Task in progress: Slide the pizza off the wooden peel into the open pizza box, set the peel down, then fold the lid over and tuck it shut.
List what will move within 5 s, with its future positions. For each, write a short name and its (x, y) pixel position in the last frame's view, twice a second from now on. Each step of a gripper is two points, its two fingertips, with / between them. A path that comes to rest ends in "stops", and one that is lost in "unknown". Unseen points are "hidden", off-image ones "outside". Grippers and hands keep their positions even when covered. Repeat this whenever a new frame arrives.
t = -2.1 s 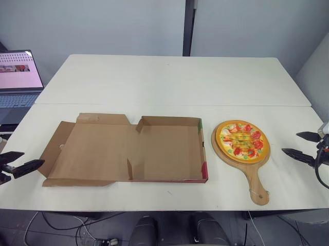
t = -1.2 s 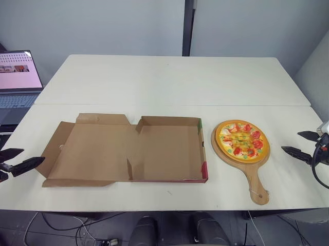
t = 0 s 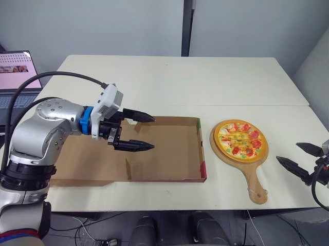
pizza: (242, 141) (242, 141) (242, 141) (238, 137) (234, 119) (232, 98) (188, 106) (167, 129) (158, 151) (158, 153) (158, 154)
wooden pizza peel: (244, 154) (244, 154) (244, 154) (239, 149) (236, 131) (234, 109) (194, 113) (182, 119) (198, 116) (234, 107) (249, 121)
left gripper: (156, 120)/(155, 147) (169, 127)/(164, 156) (169, 128)/(166, 157) (168, 125)/(167, 154) (150, 117)/(153, 143) (129, 107)/(136, 132) (107, 112)/(116, 136) (102, 114)/(111, 138) (111, 111)/(120, 136) (128, 107)/(135, 134) (144, 106)/(150, 133)
right gripper: (296, 143)/(276, 157) (265, 168)/(244, 177) (258, 169)/(239, 175) (253, 168)/(242, 171) (253, 150)/(244, 153) (255, 127)/(245, 132) (223, 121)/(217, 130) (213, 120)/(208, 131) (227, 119)/(222, 129) (262, 119)/(253, 126) (277, 141)/(263, 147)

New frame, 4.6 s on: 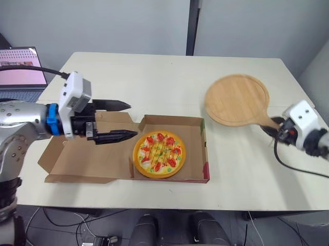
pizza: (158, 154) (158, 154) (158, 154) (158, 154) (158, 154) (158, 154) (158, 154) (157, 154) (156, 153) (152, 151) (145, 148)
wooden pizza peel: (242, 105) (250, 125) (259, 145) (256, 144) (259, 145) stops
cardboard pizza box: (126, 151) (126, 151) (126, 151) (126, 151) (126, 151) (126, 150) (125, 149) (123, 146) (120, 142) (123, 135) (132, 126)
left gripper: (131, 107)/(138, 133) (148, 106)/(153, 133) (164, 105)/(169, 133) (125, 116)/(130, 131) (75, 148)/(74, 157) (55, 172)/(55, 187) (55, 169)/(56, 175) (54, 164)/(55, 167) (51, 158)/(52, 160) (60, 137)/(61, 139) (78, 106)/(78, 108)
right gripper: (269, 118)/(260, 126) (279, 146)/(264, 153) (290, 174)/(268, 180) (239, 124)/(227, 146) (189, 114)/(189, 142) (177, 115)/(180, 145) (177, 118)/(180, 147) (183, 115)/(184, 138) (193, 108)/(191, 120) (198, 117)/(196, 124) (199, 137)/(199, 142)

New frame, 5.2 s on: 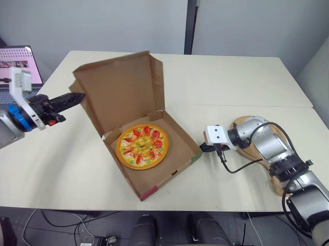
pizza: (142, 147) (140, 144) (138, 141) (136, 138) (137, 137) (150, 136) (159, 136) (159, 137) (160, 138) (159, 140) (155, 142)
cardboard pizza box: (135, 122) (135, 121) (135, 120) (135, 119) (136, 118) (151, 115) (161, 116) (160, 119) (160, 123) (159, 127) (155, 127)
left gripper: (85, 93)/(85, 96) (85, 92)/(85, 94) (84, 90)/(84, 92) (84, 88)/(84, 90) (88, 85)/(88, 87) (112, 79)/(112, 81) (126, 79)/(126, 81) (125, 85)/(125, 88) (124, 92)/(124, 94) (124, 95)/(124, 97) (120, 93)/(120, 94)
right gripper: (200, 146)/(200, 149) (193, 122)/(187, 129) (185, 99)/(174, 109) (178, 76)/(160, 89) (174, 75)/(168, 80) (189, 73)/(189, 75) (200, 75)/(199, 77) (199, 81)/(198, 83) (198, 87)/(197, 89) (198, 93)/(197, 95) (194, 96)/(194, 98)

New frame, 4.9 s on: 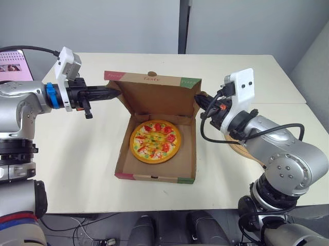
pizza: (155, 141) (153, 143) (148, 144) (146, 146) (144, 147) (142, 147) (142, 147) (142, 147) (142, 147) (142, 147) hidden
cardboard pizza box: (155, 127) (153, 129) (147, 130) (144, 136) (141, 142) (139, 147) (139, 148) (140, 147) (140, 150) (139, 151) (140, 153)
left gripper: (121, 92)/(121, 93) (116, 96)/(116, 97) (108, 97)/(108, 99) (105, 103)/(105, 105) (104, 111)/(104, 113) (100, 121)/(100, 123) (100, 123)/(100, 125) (100, 124)/(100, 126) (94, 128)/(96, 135) (88, 109)/(95, 118) (109, 125)/(112, 130)
right gripper: (195, 96)/(194, 97) (192, 97)/(192, 99) (187, 100)/(186, 101) (183, 107)/(183, 108) (180, 116)/(179, 118) (175, 133)/(174, 136) (183, 141)/(178, 150) (194, 128)/(187, 138) (181, 112)/(181, 113) (175, 126)/(174, 127) (172, 142)/(172, 144)

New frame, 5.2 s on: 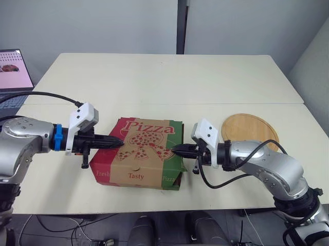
left gripper: (124, 142)/(124, 144) (123, 133)/(123, 135) (120, 122)/(120, 124) (124, 115)/(124, 117) (127, 121)/(127, 123) (125, 136)/(125, 138) (123, 139)/(123, 140) (123, 139)/(123, 140) (124, 140)/(124, 142) (127, 143)/(127, 144) (128, 146)/(128, 147)
right gripper: (171, 149)/(171, 151) (193, 147)/(193, 149) (181, 140)/(181, 142) (175, 137)/(175, 139) (181, 145)/(181, 147) (189, 161)/(189, 163) (185, 155)/(185, 156) (182, 162)/(182, 164) (178, 162)/(177, 171) (173, 157)/(171, 177) (174, 156)/(173, 177)

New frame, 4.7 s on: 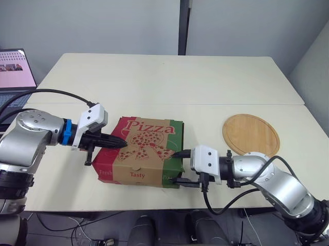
cardboard pizza box: (141, 153) (142, 153) (142, 153) (142, 153) (140, 153) (139, 154) (140, 154) (141, 154) (144, 154) (150, 154) (149, 155)
left gripper: (127, 143)/(127, 145) (129, 147)/(129, 149) (131, 151)/(131, 153) (132, 154)/(132, 156) (132, 154)/(132, 155) (128, 154)/(128, 155) (111, 155)/(111, 157) (94, 157)/(94, 159) (102, 161)/(102, 163) (109, 161)/(109, 163) (113, 162)/(113, 163)
right gripper: (171, 155)/(169, 180) (177, 156)/(175, 175) (183, 157)/(181, 170) (187, 160)/(185, 167) (183, 167)/(182, 171) (178, 173)/(178, 175) (173, 173)/(173, 175) (167, 173)/(167, 175) (166, 173)/(166, 175) (166, 171)/(166, 173) (168, 170)/(168, 172)

